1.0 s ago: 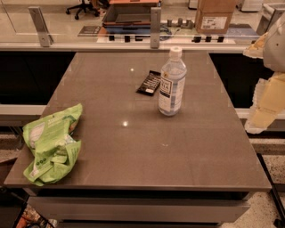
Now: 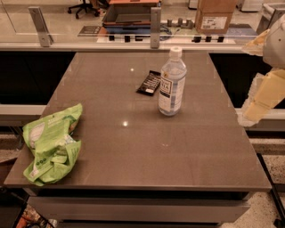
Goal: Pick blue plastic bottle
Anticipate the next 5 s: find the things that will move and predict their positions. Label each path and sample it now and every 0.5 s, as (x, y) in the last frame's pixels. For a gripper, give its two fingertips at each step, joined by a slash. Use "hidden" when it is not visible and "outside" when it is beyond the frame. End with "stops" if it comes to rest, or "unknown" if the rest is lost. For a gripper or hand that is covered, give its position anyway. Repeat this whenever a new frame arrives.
clear plastic bottle with white cap: (172, 85) (172, 85) (172, 85) (172, 85) (172, 85) (172, 85) (172, 85) (169, 85) (167, 85) (164, 85) (163, 83)
robot gripper: (243, 122)/(243, 49) (227, 109)/(238, 48) (208, 100)/(229, 48) (188, 97)/(216, 52) (175, 97)/(207, 56) (165, 99)/(200, 61) (155, 100)/(193, 66) (156, 94)/(184, 69) (156, 88)/(175, 72) (157, 86)/(170, 73) (157, 84)/(169, 71)

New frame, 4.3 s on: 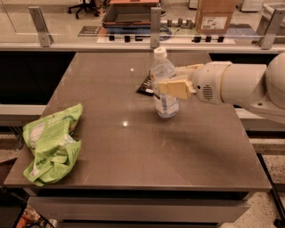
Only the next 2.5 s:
clear plastic bottle with white cap: (164, 85) (163, 84) (162, 82) (163, 74) (168, 56) (171, 44)
robot gripper: (157, 86)/(170, 73) (157, 84)/(169, 71) (156, 82)/(169, 69) (158, 75)/(170, 62) (164, 57)/(176, 44) (167, 45)/(180, 31)

